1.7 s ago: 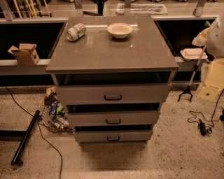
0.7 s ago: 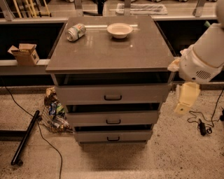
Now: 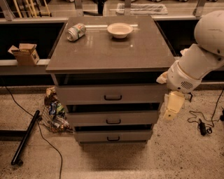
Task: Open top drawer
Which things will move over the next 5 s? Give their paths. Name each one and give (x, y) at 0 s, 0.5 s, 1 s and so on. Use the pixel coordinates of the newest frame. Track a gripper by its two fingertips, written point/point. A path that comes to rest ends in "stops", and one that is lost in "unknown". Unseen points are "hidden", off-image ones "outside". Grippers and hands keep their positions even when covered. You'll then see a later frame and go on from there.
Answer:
robot gripper: (168, 119)/(157, 81) (156, 118)/(148, 80) (146, 114)/(141, 79) (138, 109)/(134, 77) (133, 107)/(130, 78) (134, 108)/(130, 79) (135, 110)/(131, 81) (136, 111)/(133, 84) (136, 110)/(133, 85) (135, 103)/(134, 94) (135, 103)/(135, 98)

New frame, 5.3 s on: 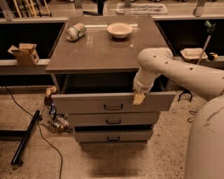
gray top drawer with black handle: (113, 94) (113, 93) (113, 93) (113, 93) (113, 94) (114, 95) (114, 96) (114, 102) (114, 103) stops
robot gripper: (136, 104)/(135, 99) (136, 104)/(135, 98) (136, 105)/(135, 98) (138, 111)/(136, 90) (139, 115)/(136, 91) (139, 117)/(137, 96) (140, 120)/(138, 101) (141, 122)/(139, 111) (141, 123)/(139, 115) (141, 124)/(139, 117) (141, 125)/(140, 118)

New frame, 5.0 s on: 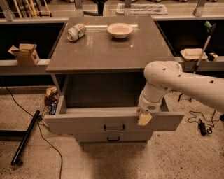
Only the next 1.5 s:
robot gripper: (141, 125)/(140, 118) (141, 125)/(140, 118) (141, 125)/(140, 118) (153, 131)/(146, 105)

